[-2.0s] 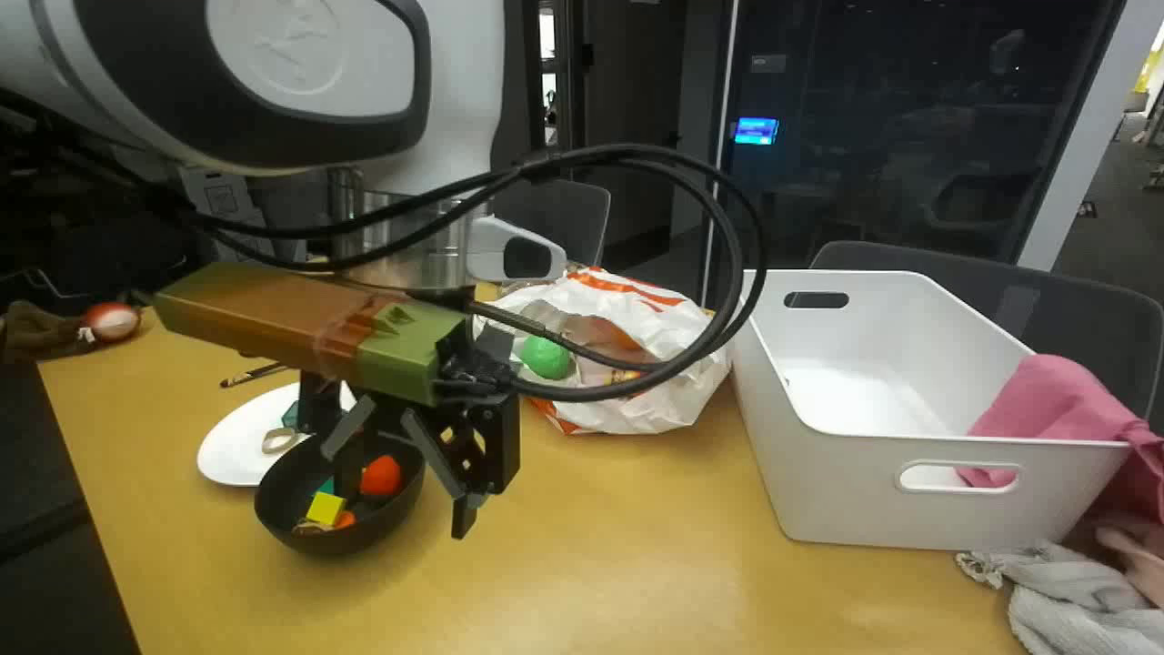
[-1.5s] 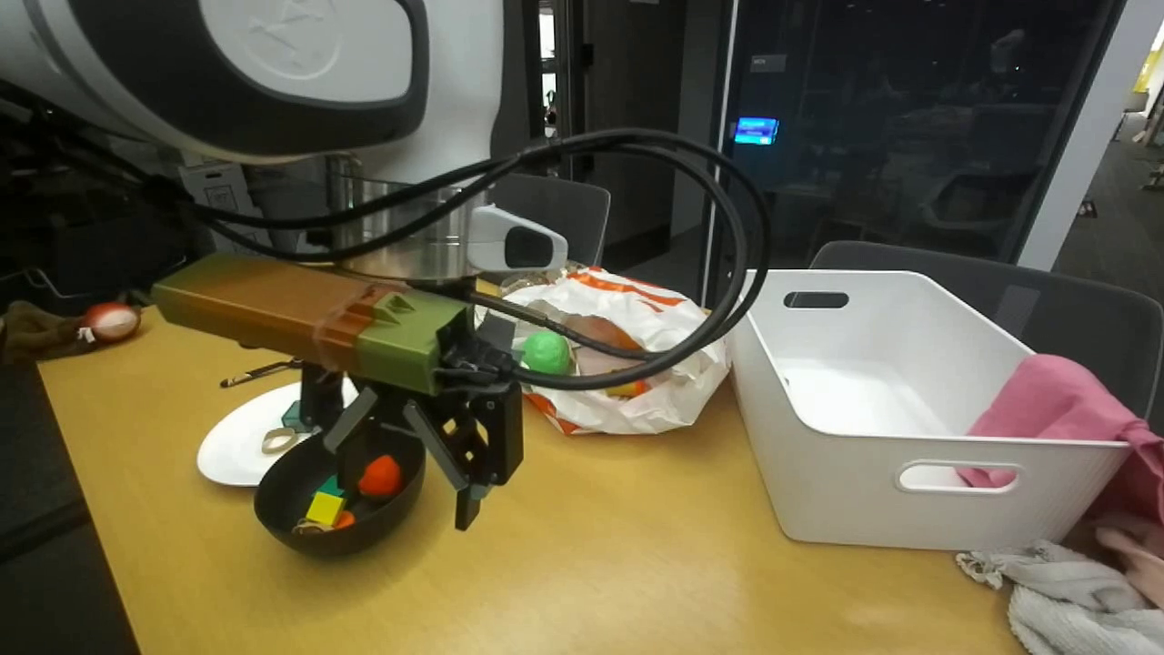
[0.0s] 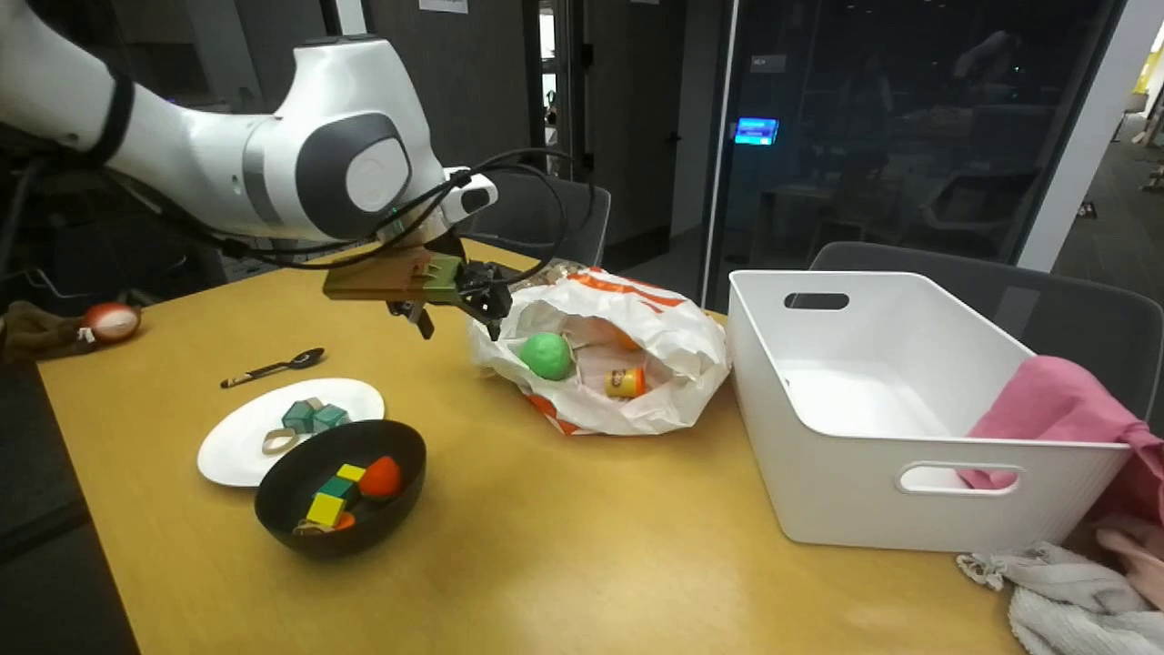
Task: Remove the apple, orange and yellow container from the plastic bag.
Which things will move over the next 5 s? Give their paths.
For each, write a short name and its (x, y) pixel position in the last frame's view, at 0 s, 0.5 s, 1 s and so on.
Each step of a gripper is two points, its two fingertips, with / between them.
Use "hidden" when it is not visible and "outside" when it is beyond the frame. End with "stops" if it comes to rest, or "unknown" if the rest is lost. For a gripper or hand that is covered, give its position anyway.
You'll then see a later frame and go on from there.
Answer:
green apple: (546, 355) (546, 355) (547, 355) (558, 355) (542, 333) (498, 309) (414, 332) (371, 351) (379, 336) (426, 345) (441, 346)
gripper: (495, 337)/(433, 336) (539, 315)/(485, 310) (585, 348)/(535, 342) (583, 356)/(542, 351) (569, 326)/(527, 327) (524, 301)/(478, 310) (414, 325)/(361, 332) (381, 345)/(328, 357) (397, 322)/(352, 338) (449, 334)/(408, 350) (461, 331)/(411, 349)

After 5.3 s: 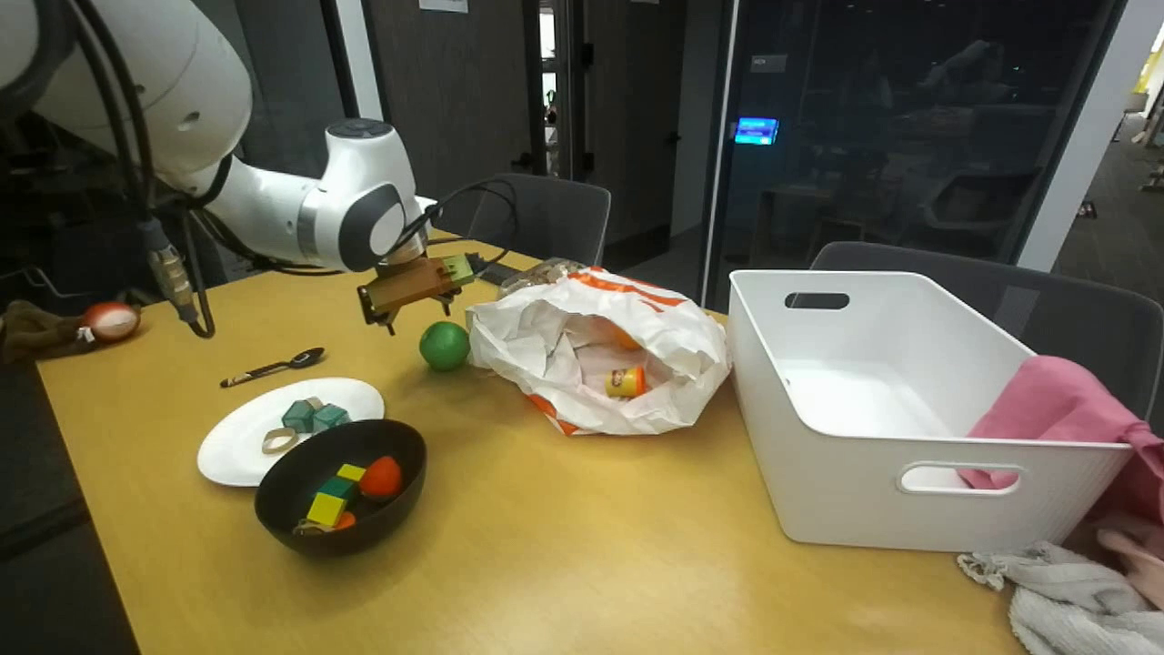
gripper: (445, 314)/(395, 332) (473, 229)/(421, 247) (553, 297)/(496, 306) (538, 343)/(484, 338) (533, 339)/(481, 330) (544, 336)/(494, 327) (570, 319)/(522, 308) (588, 342)/(541, 331) (604, 326)/(560, 315) (623, 312)/(581, 303) (636, 316)/(594, 310)

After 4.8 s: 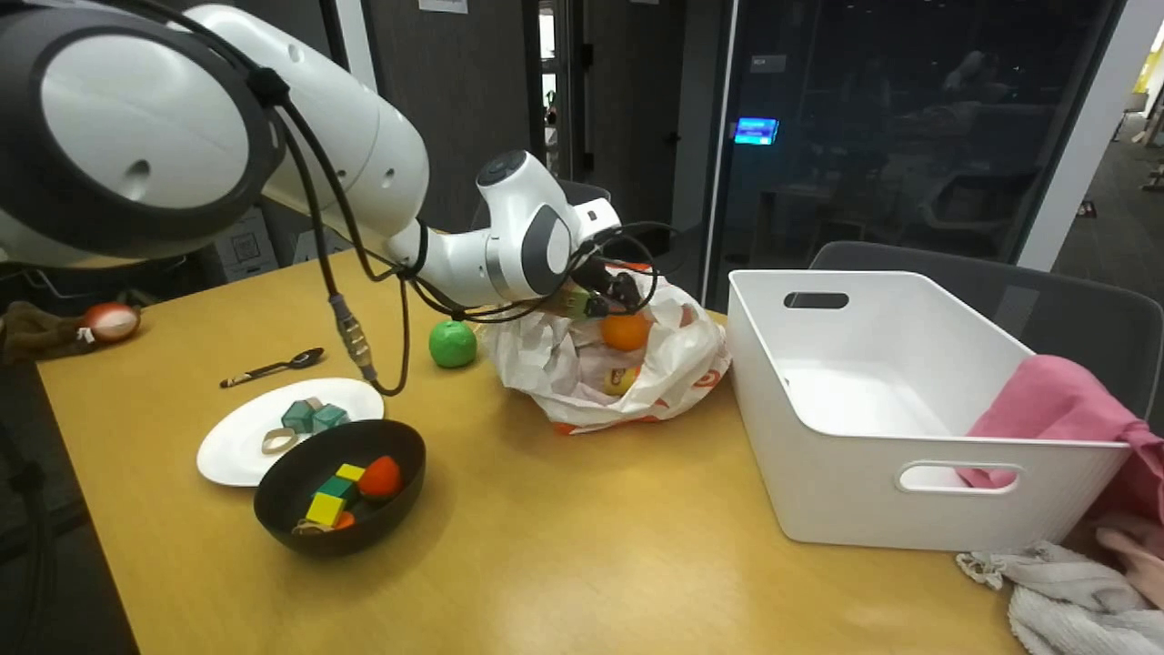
gripper: (634, 313)/(592, 306) (629, 325)/(592, 319) (620, 325)/(606, 323) (616, 317)/(607, 316) (624, 318)/(591, 317) (630, 319)/(587, 318) (634, 328)/(590, 326) (632, 327)/(588, 327) (640, 322)/(597, 323) (651, 325)/(607, 327) (650, 330)/(614, 331)

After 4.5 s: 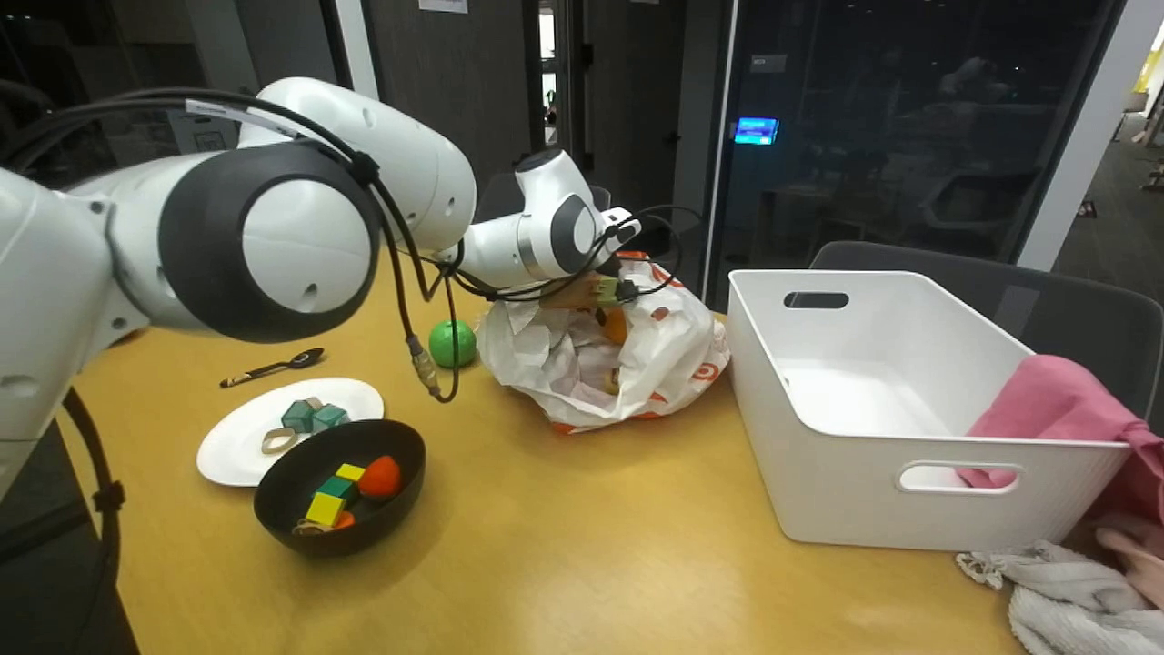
orange: (620, 326) (618, 319) (615, 311) (607, 304) (561, 302) (465, 263) (434, 313) (416, 352) (450, 358) (464, 377) (464, 389)
gripper: (650, 325)/(607, 326) (650, 330)/(614, 331) (649, 322)/(613, 324) (641, 307)/(602, 312) (589, 299)/(544, 303) (492, 267)/(440, 263) (436, 330)/(382, 329) (442, 346)/(393, 358) (477, 349)/(430, 363) (493, 369)/(446, 383) (491, 373)/(434, 387)

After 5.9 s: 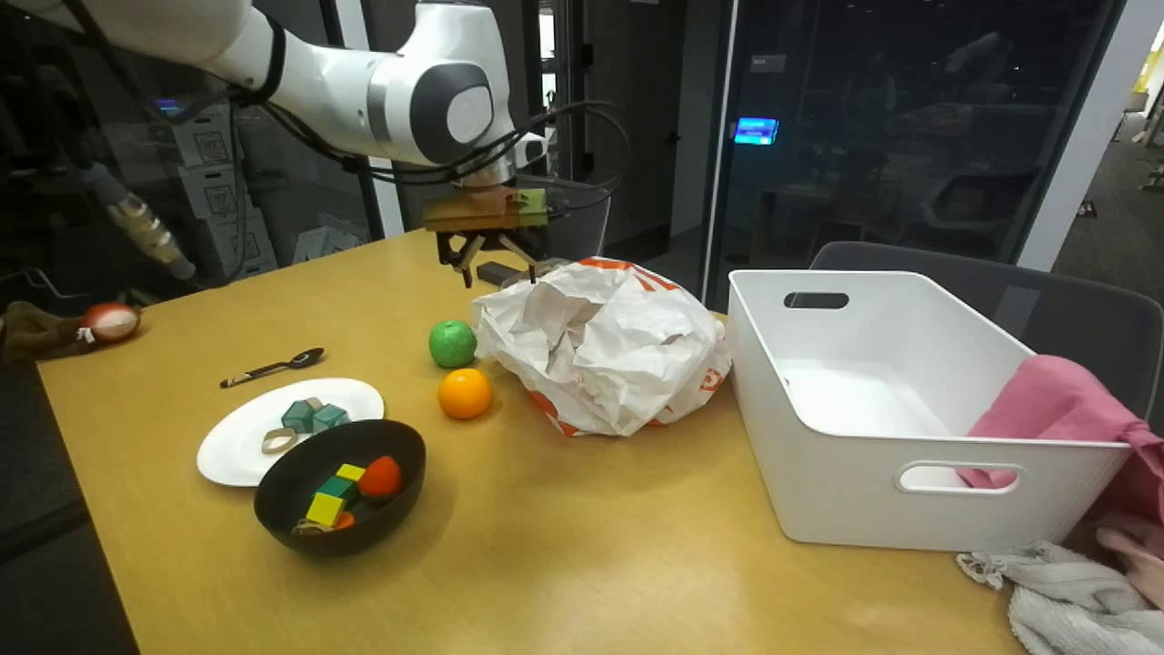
yellow container with orange lid: hidden hidden hidden hidden hidden hidden (626, 380) (626, 380) (626, 380) (617, 373) (584, 360)
gripper: (533, 282)/(474, 287) (568, 312)/(517, 304) (628, 312)/(583, 300) (610, 349)/(567, 334) (615, 362)/(573, 347) (624, 370)/(582, 355) (626, 383)/(583, 367) (637, 387)/(594, 371) (652, 396)/(611, 381) (647, 392)/(612, 380) (585, 366)/(549, 350)

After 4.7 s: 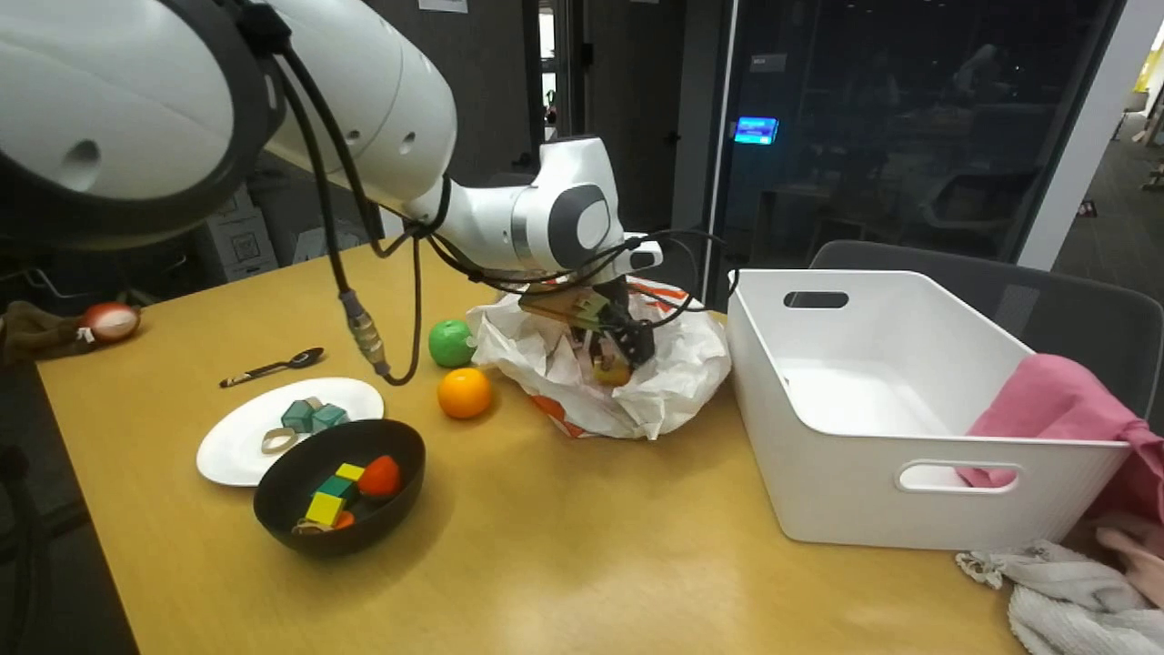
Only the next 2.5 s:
yellow container with orange lid: (613, 369) (569, 356) (526, 342) (553, 395) (586, 458) (587, 442)
gripper: (637, 382)/(602, 371) (564, 360)/(528, 341) (550, 364)/(512, 342) (580, 417)/(540, 395) (615, 483)/(571, 461) (608, 440)/(556, 418)

